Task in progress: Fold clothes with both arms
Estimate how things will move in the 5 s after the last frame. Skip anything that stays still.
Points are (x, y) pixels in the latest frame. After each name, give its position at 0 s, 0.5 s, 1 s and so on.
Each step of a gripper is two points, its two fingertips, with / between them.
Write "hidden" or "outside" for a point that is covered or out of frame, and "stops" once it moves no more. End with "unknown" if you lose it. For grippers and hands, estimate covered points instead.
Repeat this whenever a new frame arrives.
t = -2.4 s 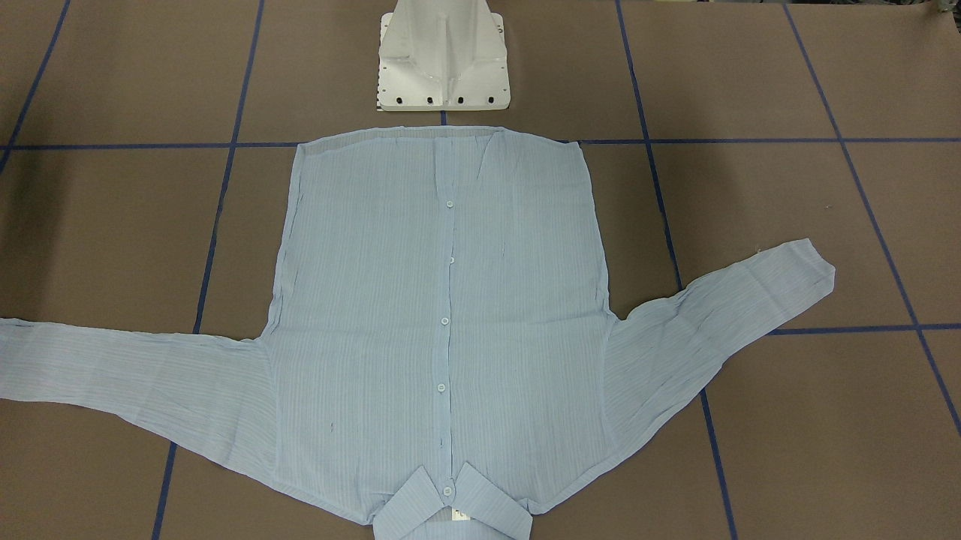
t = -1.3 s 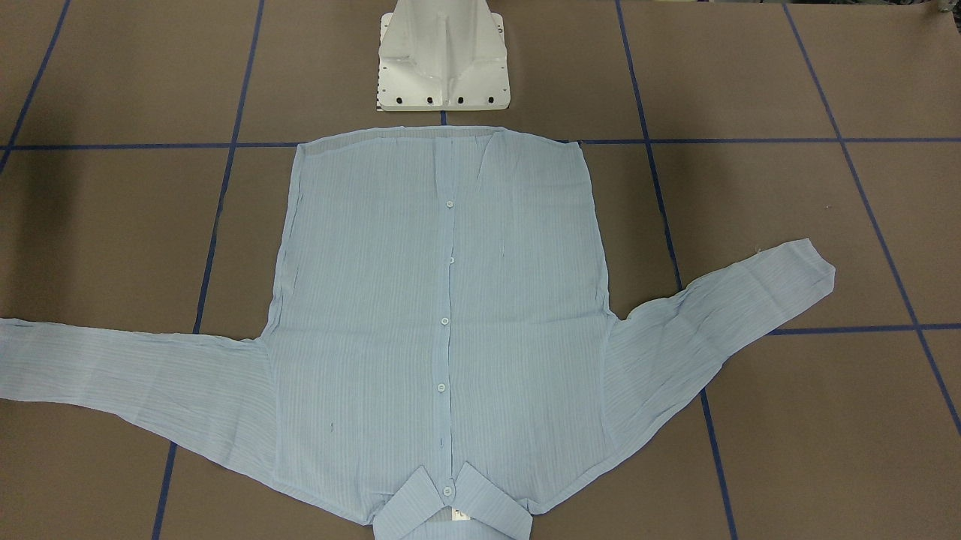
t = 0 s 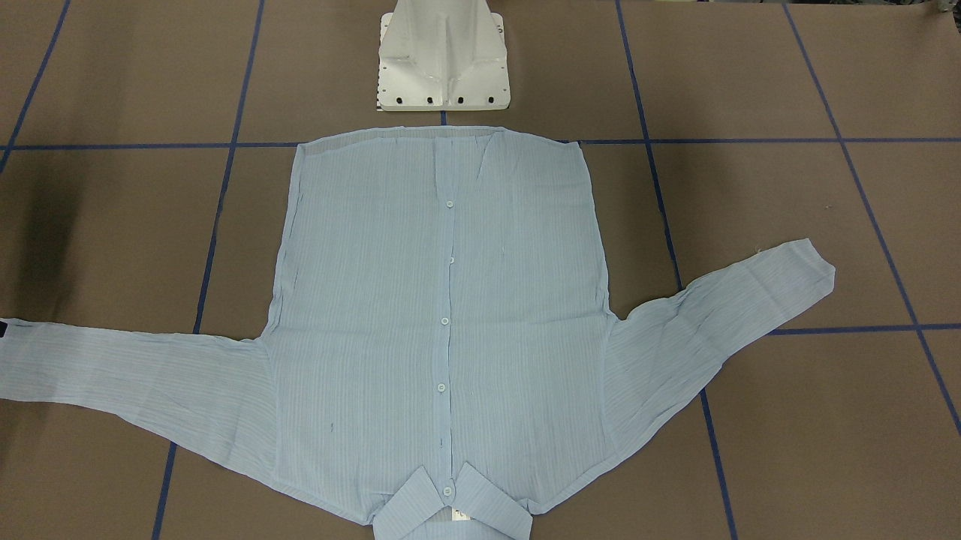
light blue button-up shirt: (434, 337) (434, 337) (434, 337) (434, 337) (434, 337) (434, 337) (435, 337) (437, 337) (449, 337) (459, 337) (465, 336)
robot's right gripper: (4, 332)/outside (0, 354)/outside outside outside outside outside outside (24, 374)/(24, 374) (193, 372)/(193, 372) (385, 397)/(385, 397) (487, 370)/(487, 370)

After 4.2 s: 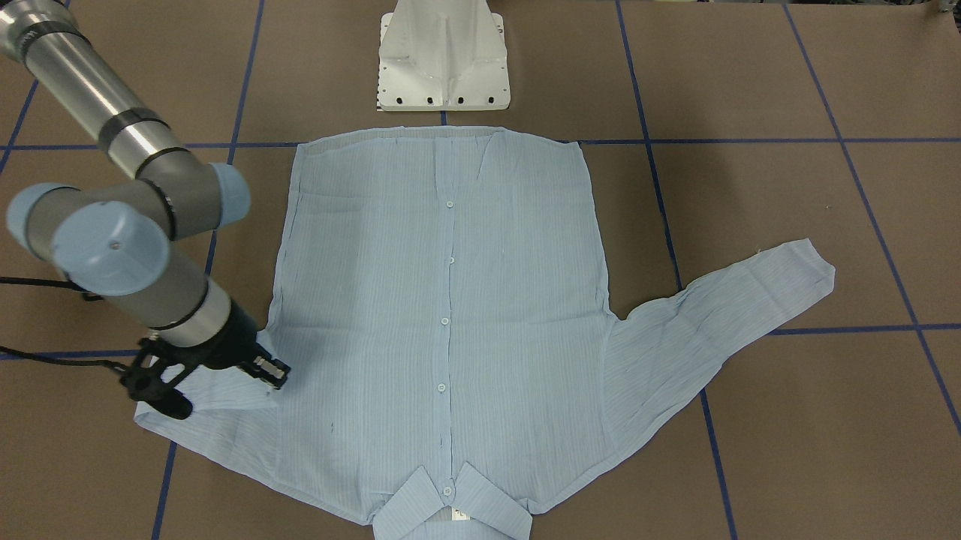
robot's left gripper: outside outside outside outside outside outside/(921, 217) (915, 254)/(869, 246) (870, 263)/(828, 256) (853, 268)/(816, 263) (850, 272)/(817, 267) (843, 273)/(820, 270)
robot's right gripper: (280, 383)/(280, 383) (442, 388)/(442, 387) (506, 362)/(506, 362) (533, 353)/(519, 346) (579, 305)/(530, 283) (495, 293)/(440, 274) (453, 298)/(397, 283) (444, 299)/(387, 286) (433, 303)/(378, 289) (427, 307)/(372, 294) (422, 309)/(369, 296)

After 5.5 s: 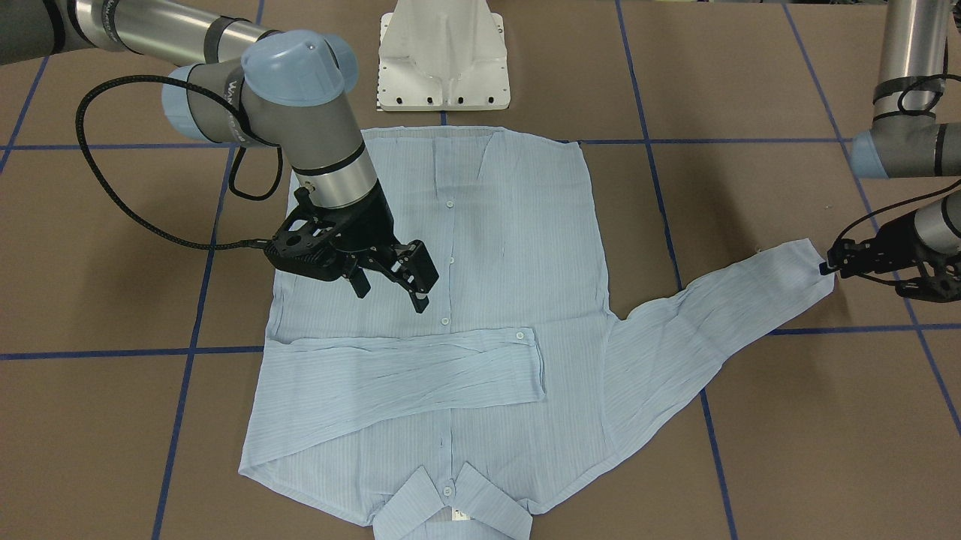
light blue button-up shirt: (467, 336) (467, 336) (466, 336) (465, 336) (463, 336) (458, 336) (450, 336) (442, 336) stops
robot's left gripper: (840, 274)/(821, 271) (836, 273)/(823, 271) (829, 272)/(829, 272) (825, 271)/(825, 271) (793, 258)/(793, 258) (657, 254)/(657, 254) (510, 259)/(510, 259) (395, 309)/(395, 309) (335, 307)/(316, 308) (376, 282)/(316, 278) (488, 251)/(434, 234)
robot's right gripper: (421, 309)/(368, 296) (418, 310)/(365, 296) (415, 310)/(362, 296) (414, 310)/(361, 296) (390, 309)/(338, 295) (328, 308)/(276, 296) (238, 335)/(183, 321) (208, 330)/(153, 317) (204, 328)/(150, 315) (226, 312)/(172, 301) (321, 233)/(278, 219)

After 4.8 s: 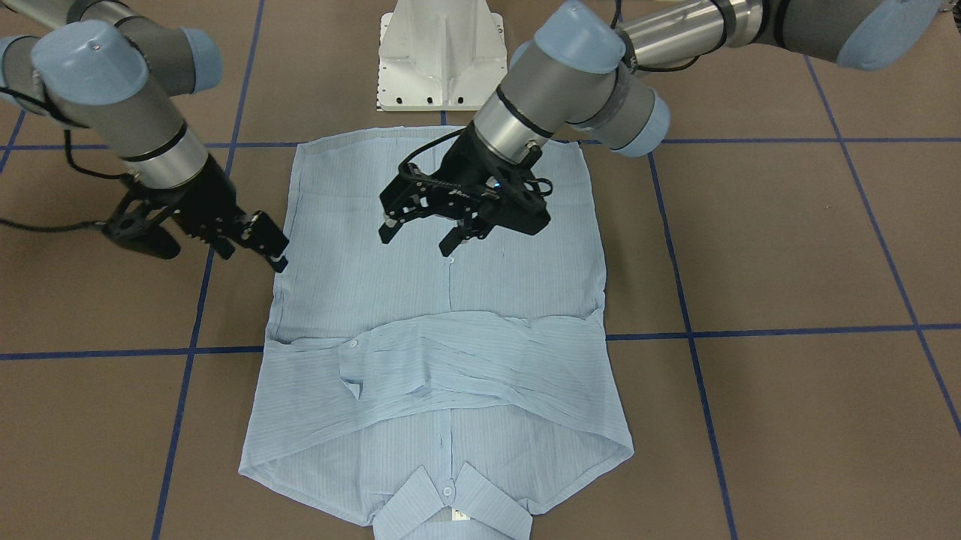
robot's left gripper: (441, 254)/(386, 241) (542, 252)/(489, 235) (573, 259)/(520, 243) (574, 261)/(522, 246) (575, 263)/(522, 248) (574, 263)/(522, 248) (575, 264)/(522, 249) (574, 264)/(522, 250) (586, 260)/(536, 251) (604, 208)/(559, 205) (591, 165)/(550, 168)
robot's right gripper: (282, 269)/(233, 257) (334, 199)/(295, 185) (329, 176)/(296, 164) (318, 171)/(287, 159) (319, 167)/(291, 156) (318, 164)/(292, 154) (310, 159)/(302, 156) (308, 154)/(304, 153) (309, 150)/(309, 149) stops

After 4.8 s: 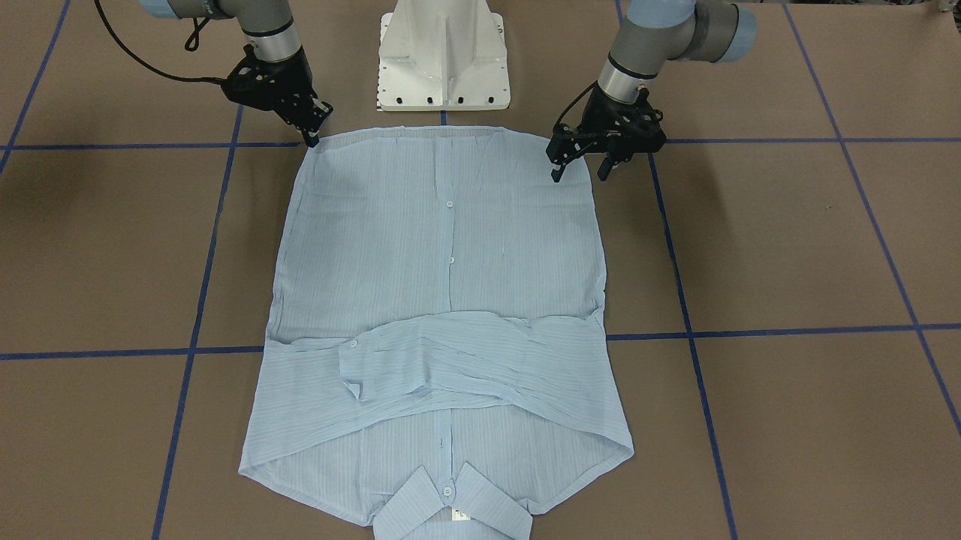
light blue button-up shirt: (440, 336) (440, 336) (440, 336) (440, 336) (440, 336) (439, 335) (439, 332) (438, 357) (437, 385) (438, 389) (438, 393)
robot's left gripper: (598, 179)/(555, 180) (587, 154)/(548, 160) (577, 150)/(551, 155) (569, 151)/(560, 153) (565, 150)/(564, 150) (555, 123)/(555, 123) (562, 125)/(561, 125) (582, 212)/(582, 212) (608, 253)/(608, 253) (601, 320)/(601, 320) (609, 378)/(609, 378)
robot's right gripper: (315, 147)/(314, 146) (316, 146)/(316, 146) (321, 146)/(321, 146) (322, 146)/(322, 146) (324, 146)/(324, 146) (320, 147)/(320, 147) (289, 154)/(289, 154) (270, 202)/(270, 202) (248, 267)/(248, 267) (248, 331)/(247, 331) (245, 378)/(245, 378)

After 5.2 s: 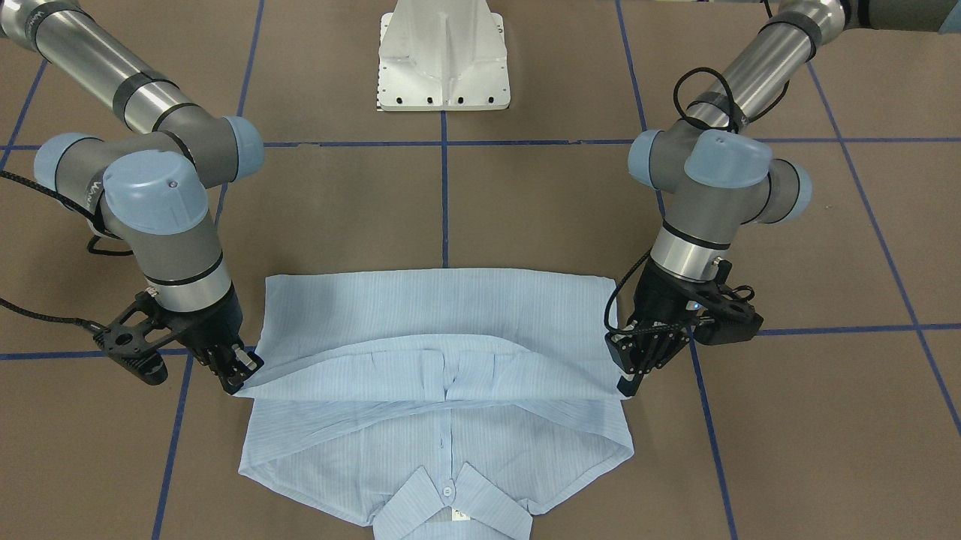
robot's left gripper: (624, 393)/(624, 393) (635, 429)/(635, 429) (634, 440)/(634, 440) (638, 442)/(637, 443) (641, 442)/(641, 442) (648, 440)/(639, 441) (675, 427)/(636, 430) (675, 420)/(633, 422) stops
robot's right gripper: (237, 388)/(236, 388) (238, 415)/(238, 414) (237, 427)/(237, 427) (242, 436)/(242, 436) (240, 442)/(239, 442) (244, 449)/(230, 440) (259, 408)/(218, 386) (305, 338)/(269, 316) (295, 311)/(260, 291) (290, 301)/(256, 281) (292, 305)/(262, 286)

